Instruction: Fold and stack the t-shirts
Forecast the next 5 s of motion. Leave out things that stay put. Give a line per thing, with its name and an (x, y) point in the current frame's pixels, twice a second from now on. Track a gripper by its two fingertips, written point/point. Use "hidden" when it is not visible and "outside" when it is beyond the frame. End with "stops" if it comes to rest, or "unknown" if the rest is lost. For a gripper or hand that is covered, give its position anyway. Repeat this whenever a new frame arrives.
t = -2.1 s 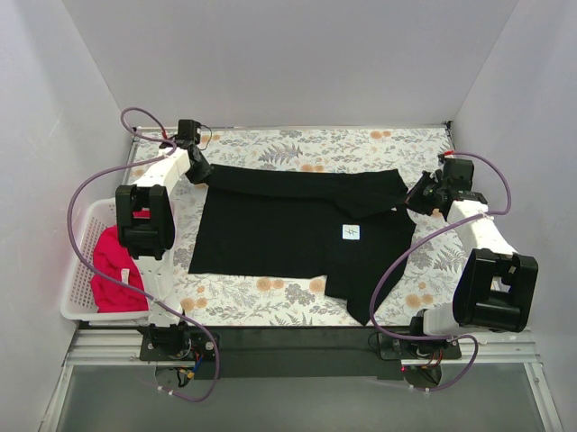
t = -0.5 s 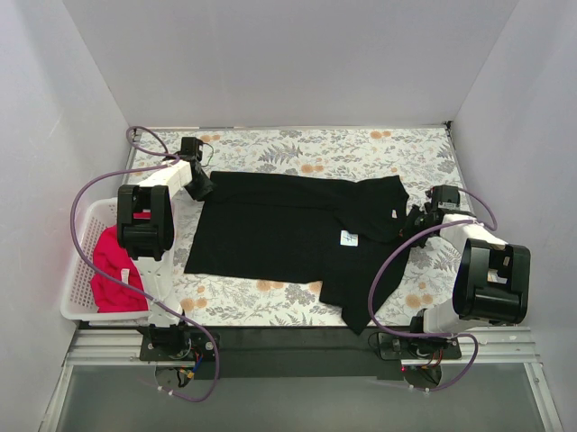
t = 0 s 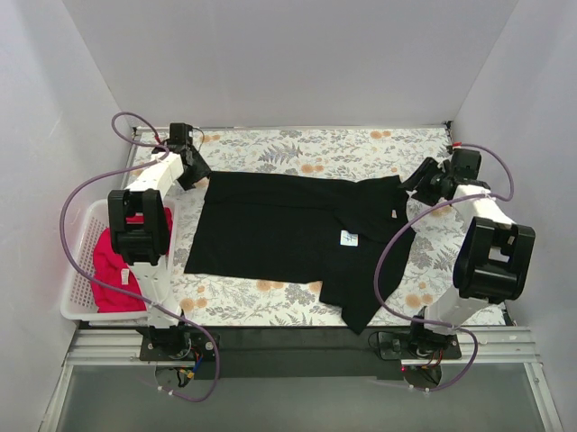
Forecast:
robot's left gripper: (197, 185)/(207, 178) (211, 173)/(218, 169) (218, 178)/(223, 175) (216, 178)/(218, 176) (215, 178)/(217, 177) (215, 178)/(218, 176) (211, 180)/(224, 171) (289, 195)/(306, 191) (327, 220)/(340, 219) (337, 222)/(346, 221) (347, 223)/(349, 223)
robot's right gripper: (401, 184)/(413, 194) (397, 171)/(405, 179) (394, 169)/(400, 176) (397, 176)/(397, 176) (409, 180)/(409, 180) (408, 190)/(408, 190) (408, 184)/(415, 190) (384, 224)/(392, 228) (383, 230)/(391, 234) (383, 234)/(390, 237) (385, 236)/(387, 237)

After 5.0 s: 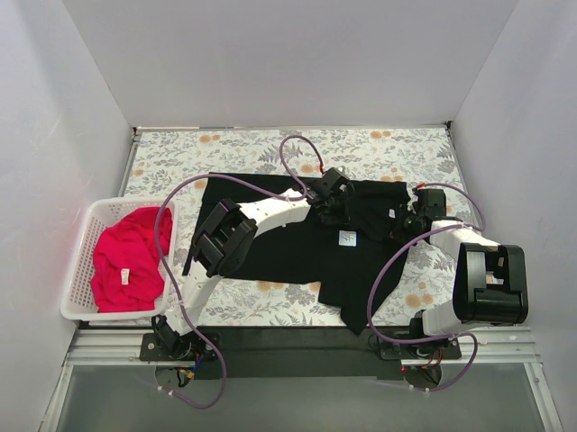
robot's left gripper: (346, 223)/(350, 223) (347, 220)/(347, 220) (343, 214)/(343, 214) (340, 218)/(340, 218) (333, 222)/(343, 223) (284, 210)/(301, 205) (213, 216)/(231, 208) (205, 220)/(224, 213) stops
robot's right gripper: (385, 236)/(387, 237) (387, 231)/(387, 231) (387, 228)/(387, 228) (385, 232)/(385, 232) (377, 244)/(389, 250) (345, 229)/(358, 228) (317, 228)/(326, 223) (328, 224)/(336, 220) (334, 222)/(343, 218) (338, 220)/(343, 218) (342, 221)/(344, 220)

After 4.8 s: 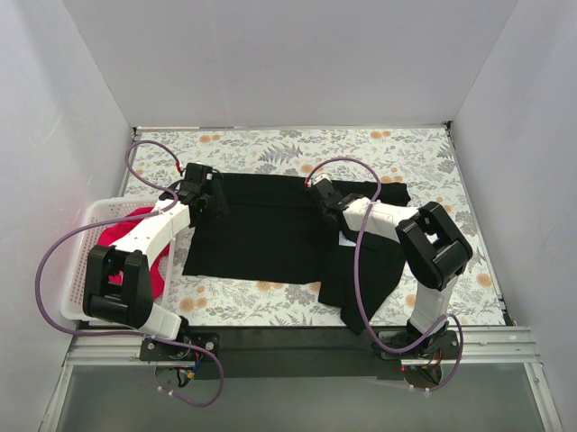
robot's left gripper: (205, 220)/(224, 213) (205, 220)/(224, 213) (206, 220)/(224, 213) (206, 221)/(225, 214) (208, 220)/(227, 213) (217, 211)/(234, 204) (217, 216)/(234, 209) stops
robot's right gripper: (339, 222)/(345, 219) (342, 222)/(342, 222) (331, 223)/(331, 223) (323, 223)/(324, 222) (345, 207)/(360, 208) (377, 229)/(386, 235) (375, 236)/(381, 241) (377, 239)/(377, 239) (379, 238)/(379, 238) (367, 242)/(367, 242) (359, 243)/(361, 244)

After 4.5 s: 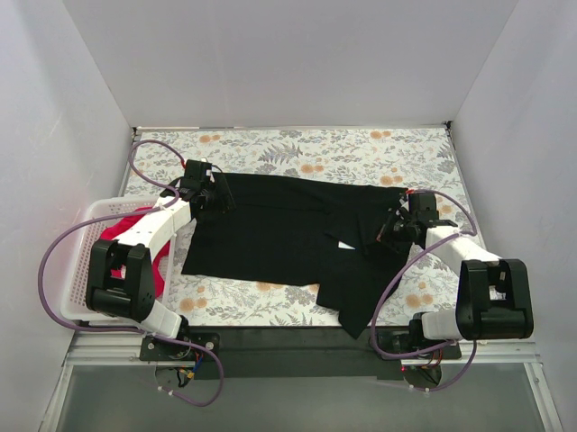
black t-shirt: (305, 239) (305, 239) (305, 239) (305, 239) (305, 239) (305, 239) (305, 239) (305, 239) (305, 239) (305, 238) (308, 228)
robot's left gripper: (216, 215)/(234, 208) (216, 215)/(234, 208) (216, 215)/(234, 208) (216, 215)/(234, 209) (216, 216)/(234, 209) (216, 216)/(234, 209) (216, 216)/(234, 209) (218, 210)/(235, 203) (212, 189)/(227, 181) (211, 191)/(224, 184) (214, 182)/(225, 176)
robot's right gripper: (367, 242)/(367, 242) (359, 243)/(361, 244) (349, 230)/(365, 233) (322, 235)/(334, 229) (322, 238)/(331, 229) (328, 231)/(328, 231) (319, 222)/(319, 222) (322, 216)/(335, 208) (401, 195)/(412, 200) (399, 197)/(403, 200) (404, 181)/(404, 181)

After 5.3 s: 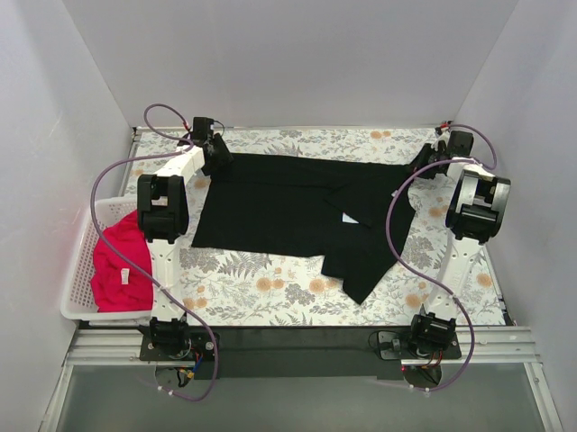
black t-shirt: (313, 213) (313, 213) (314, 213) (321, 215) (326, 217) stops
robot's left gripper: (217, 170)/(229, 164) (210, 174)/(228, 164) (203, 230)/(223, 219) (198, 252)/(217, 239) (201, 254)/(218, 243) (206, 262)/(220, 253) (215, 255)/(216, 254) stops
robot's right gripper: (405, 169)/(406, 169) (407, 168)/(417, 173) (389, 224)/(396, 228) (407, 225)/(414, 229) (405, 219)/(421, 228) (387, 228)/(406, 234) (390, 230)/(410, 235) (405, 244)/(422, 250) (412, 253)/(425, 259) (413, 247)/(424, 253) (418, 250)/(419, 250)

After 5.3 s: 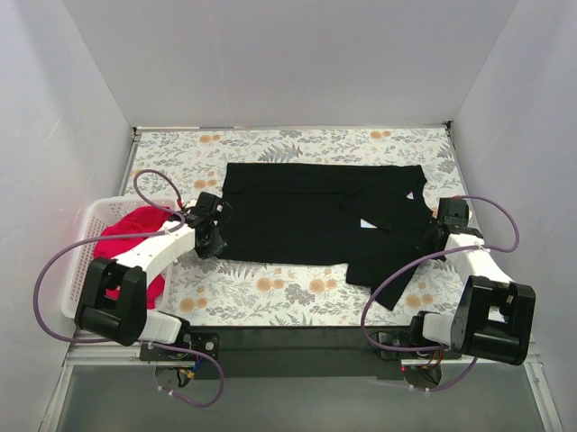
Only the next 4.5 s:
black t-shirt: (329, 221) (330, 207) (333, 201) (333, 200) (333, 200) (333, 200) (333, 200) (332, 199) (329, 196) (326, 194)
robot's left gripper: (216, 253)/(216, 253) (216, 220)/(216, 220) (222, 204)/(222, 204) (224, 201)/(224, 201) (217, 202)/(226, 197) (204, 210)/(227, 200) (206, 234)/(227, 226) stops
robot's right gripper: (424, 251)/(424, 251) (427, 223)/(427, 223) (425, 207)/(425, 207) (424, 211)/(424, 211) (422, 207)/(430, 211) (400, 231)/(417, 239) (390, 245)/(402, 251) (393, 244)/(393, 244) (398, 201)/(398, 201) (395, 173)/(395, 173)

